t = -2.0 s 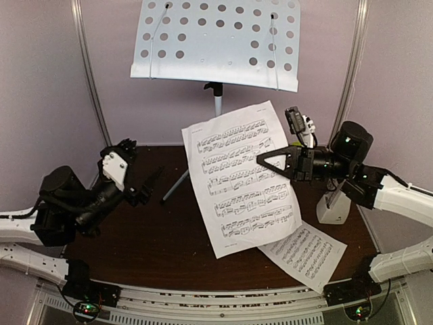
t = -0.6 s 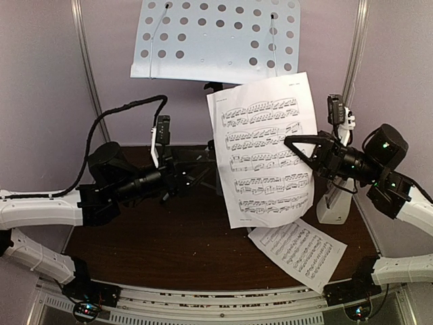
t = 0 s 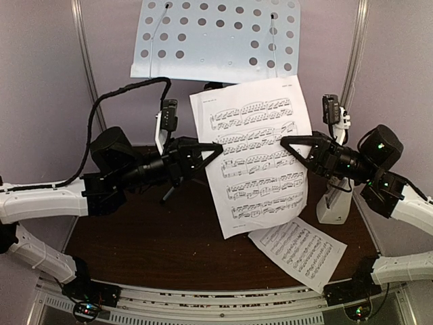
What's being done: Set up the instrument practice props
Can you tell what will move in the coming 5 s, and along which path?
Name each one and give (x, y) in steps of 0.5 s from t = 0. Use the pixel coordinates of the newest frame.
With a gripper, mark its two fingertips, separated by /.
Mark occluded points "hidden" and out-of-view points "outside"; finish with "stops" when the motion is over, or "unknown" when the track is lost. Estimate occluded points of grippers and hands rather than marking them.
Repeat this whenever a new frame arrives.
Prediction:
sheet music page: (253, 157) (242, 146) (239, 143) (249, 106) (260, 52) (242, 32) (229, 27) (224, 27) (217, 29) (218, 27) (213, 28)
robot's left gripper: (220, 145)/(221, 147) (207, 144)/(207, 144) (204, 137)/(205, 137) (205, 127)/(206, 128) (140, 84)/(149, 89) (119, 40)/(134, 43) (134, 28)/(148, 30) (152, 32)/(163, 34) (151, 33)/(159, 34) (156, 35)/(162, 36) (158, 36)/(158, 36)
robot's right gripper: (282, 140)/(281, 138) (279, 161)/(280, 155) (275, 163)/(277, 157) (275, 148)/(275, 148) (306, 64)/(306, 64) (268, 7)/(268, 8) (256, 27)/(256, 27) (248, 28)/(249, 28) (245, 31)/(245, 31) stops

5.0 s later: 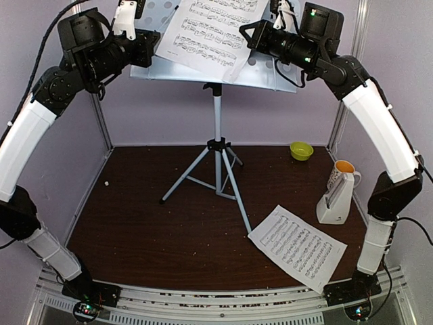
sheet music page: (214, 28) (205, 29) (194, 32) (183, 31) (176, 31) stops
robot's left gripper: (158, 36)/(158, 36) (156, 35)/(156, 35) (158, 36)/(159, 36) (159, 36)/(159, 36) (159, 36)/(159, 36) (155, 34)/(161, 35) (138, 29)/(158, 32) (118, 38)/(142, 44) (159, 119)/(177, 141) (198, 179)/(211, 197) (237, 223)/(247, 245)
robot's right gripper: (243, 30)/(243, 30) (233, 29)/(233, 29) (219, 24)/(221, 24) (210, 23)/(210, 23) (196, 26)/(196, 26) (191, 24)/(199, 23) (186, 27)/(212, 24) (214, 3)/(247, 4) (246, 106)/(270, 94) (258, 193)/(279, 180) (279, 201)/(299, 199)

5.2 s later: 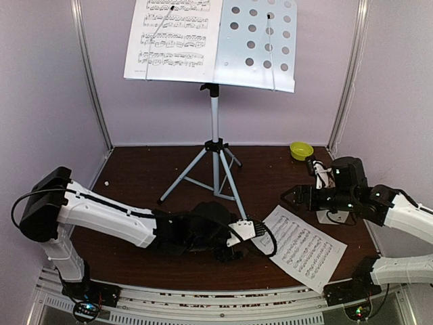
sheet music page: (298, 248) (298, 248) (299, 248) (302, 241) (280, 205) (223, 192) (212, 189) (253, 194) (267, 192) (274, 196) (274, 212)
robot's left gripper: (244, 226)/(249, 250) (265, 237)/(259, 258) (278, 239)/(272, 253) (278, 248)/(278, 248) (237, 214)/(237, 214) (186, 207)/(186, 207) (201, 209)/(202, 209) (249, 204)/(249, 204) (267, 202)/(267, 202) (272, 203)/(272, 203) (272, 207)/(272, 207)
robot's right gripper: (282, 197)/(300, 196) (293, 190)/(310, 193) (300, 187)/(316, 190) (315, 170)/(330, 174) (319, 155)/(334, 159) (303, 157)/(314, 162) (288, 166)/(298, 171) (285, 191)/(295, 198) (276, 181)/(291, 189) (269, 183)/(284, 193) (269, 186)/(281, 194)

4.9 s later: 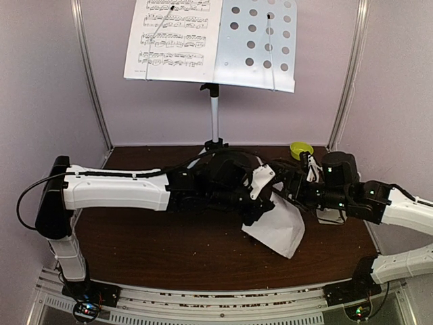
sheet music page: (273, 211) (277, 213) (255, 208) (248, 205) (254, 177) (262, 185) (294, 189) (318, 198) (302, 199) (277, 211) (265, 213)
robot's left gripper: (272, 206)/(272, 207) (273, 205)/(274, 205) (245, 205)/(245, 205) (230, 197)/(230, 197) (231, 206)/(231, 206) (223, 206)/(223, 206) (220, 186)/(231, 198) (259, 174)/(285, 196) (254, 200)/(276, 228) (235, 220)/(256, 245) (223, 222)/(246, 248)
robot's right gripper: (269, 185)/(282, 194) (273, 188)/(280, 193) (290, 187)/(303, 199) (283, 190)/(283, 204) (290, 169)/(285, 177) (292, 166)/(289, 170) (312, 162)/(312, 162) (327, 172)/(327, 172) (307, 180)/(307, 181) (277, 175)/(278, 175) (268, 178)/(269, 178)

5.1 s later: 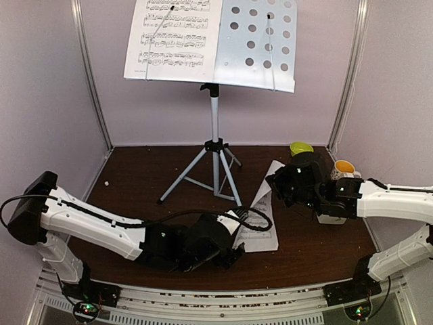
sheet music page: (262, 213) (248, 218) (237, 214) (230, 202) (239, 184) (247, 176) (248, 179) (247, 183) (249, 180) (250, 174) (246, 159)
robot's left gripper: (219, 221)/(242, 244) (218, 215)/(236, 232) (224, 213)/(229, 218) (215, 206)/(215, 206) (211, 191)/(211, 191) (213, 191)/(214, 193) (205, 179)/(217, 194) (200, 179)/(212, 202) (200, 183)/(206, 210) (210, 185)/(218, 204) (209, 181)/(209, 181)
robot's right gripper: (267, 178)/(268, 179) (256, 186)/(256, 186) (250, 185)/(252, 193) (273, 158)/(282, 178) (284, 188)/(292, 183) (282, 165)/(282, 165) (283, 162)/(283, 162) (283, 168)/(283, 167) (284, 166)/(284, 166) (279, 166)/(279, 166) (284, 152)/(284, 152)

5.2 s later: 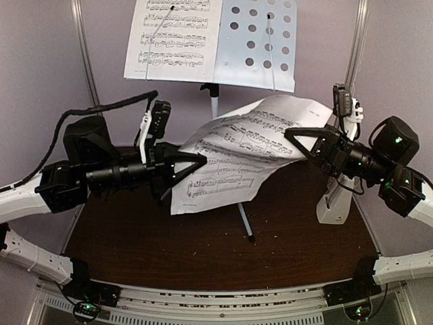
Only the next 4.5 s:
sheet music page: (245, 153) (207, 52) (203, 43) (206, 42) (204, 26) (207, 24) (206, 27) stops
robot's left gripper: (205, 158)/(205, 158) (171, 40)/(171, 40) (166, 28)/(166, 28) (182, 38)/(182, 38) (174, 9)/(174, 9) (183, 21)/(183, 21) (182, 22)/(182, 22) (186, 26)/(186, 26) stops
robot's right gripper: (287, 130)/(287, 130) (306, 39)/(312, 45) (281, 55)/(287, 57) outside/(264, 4) outside (251, 3)/(266, 10) (280, 6)/(295, 17) (266, 28)/(280, 38) (268, 33)/(274, 39) (269, 32)/(269, 32)

